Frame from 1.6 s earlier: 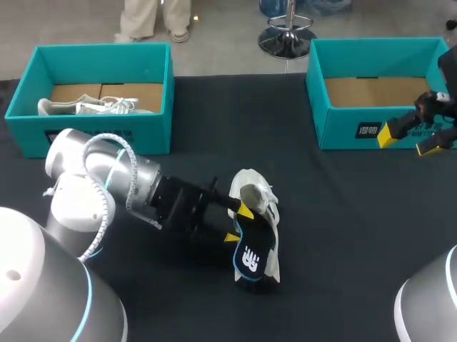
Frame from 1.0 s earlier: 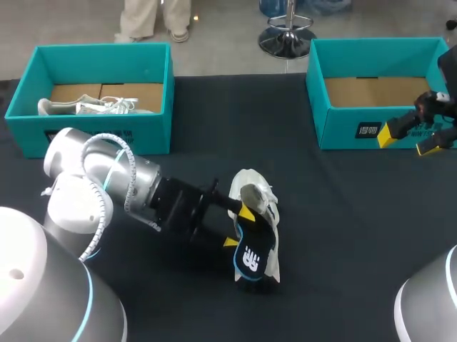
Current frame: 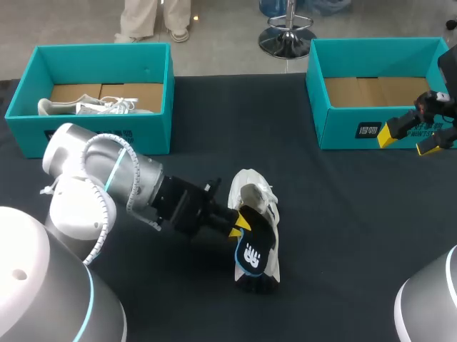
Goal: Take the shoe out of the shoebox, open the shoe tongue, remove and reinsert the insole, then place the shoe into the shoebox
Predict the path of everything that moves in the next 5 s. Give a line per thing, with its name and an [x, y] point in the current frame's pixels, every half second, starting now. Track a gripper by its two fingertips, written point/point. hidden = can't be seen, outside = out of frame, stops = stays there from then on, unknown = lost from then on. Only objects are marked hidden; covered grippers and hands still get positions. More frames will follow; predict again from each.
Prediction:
black insole with blue edge: [254, 240] [255, 239] [255, 237] [256, 236] [255, 233] [255, 231] [256, 230] [258, 229] [258, 229] [257, 226] [257, 224]
left gripper: [251, 229]/[244, 234] [253, 225]/[244, 235] [256, 221]/[243, 237] [256, 220]/[243, 236] [255, 223]/[245, 234] [253, 227]/[246, 231] [256, 223]/[247, 232] [260, 220]/[248, 234] [257, 229]/[250, 236] [255, 228]/[250, 232] [260, 225]/[250, 234]

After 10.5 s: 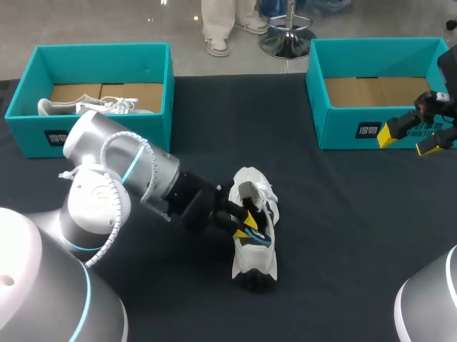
left gripper: [258, 229]/[250, 237] [254, 229]/[245, 237] [255, 234]/[250, 238] [256, 236]/[252, 240] [257, 230]/[247, 239] [259, 221]/[239, 239] [260, 211]/[231, 238] [262, 210]/[223, 235] [261, 211]/[220, 233] [259, 221]/[228, 236] [257, 233]/[239, 241]

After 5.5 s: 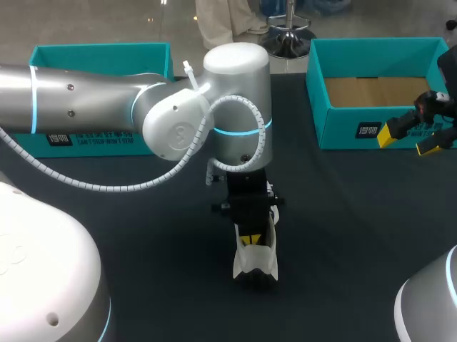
left gripper: [254, 245]/[249, 245] [252, 245]/[247, 245] [250, 246]/[246, 246] [256, 246]/[251, 246] [255, 252]/[250, 252] [259, 255]/[254, 255] [259, 253]/[254, 253] [258, 251]/[253, 251] [258, 247]/[252, 247] [259, 242]/[252, 242] [262, 238]/[250, 238]

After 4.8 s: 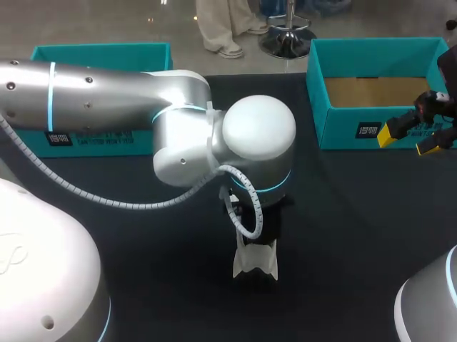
left gripper: [260, 239]/[251, 239] [264, 237]/[248, 237] [269, 235]/[245, 235] [274, 233]/[241, 233] [279, 230]/[238, 231] [279, 221]/[235, 223] [277, 207]/[232, 210] [273, 197]/[232, 202] [265, 195]/[239, 198] [257, 193]/[245, 194] [252, 192]/[244, 194]

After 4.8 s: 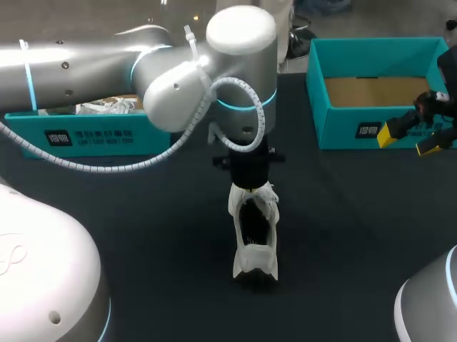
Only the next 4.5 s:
left gripper: [253, 192]/[248, 192] [252, 192]/[238, 197] [251, 193]/[227, 203] [251, 199]/[223, 218] [253, 214]/[230, 248] [243, 217]/[241, 260] [252, 219]/[252, 265] [260, 226]/[264, 272] [266, 232]/[268, 279] [262, 236]/[261, 282]

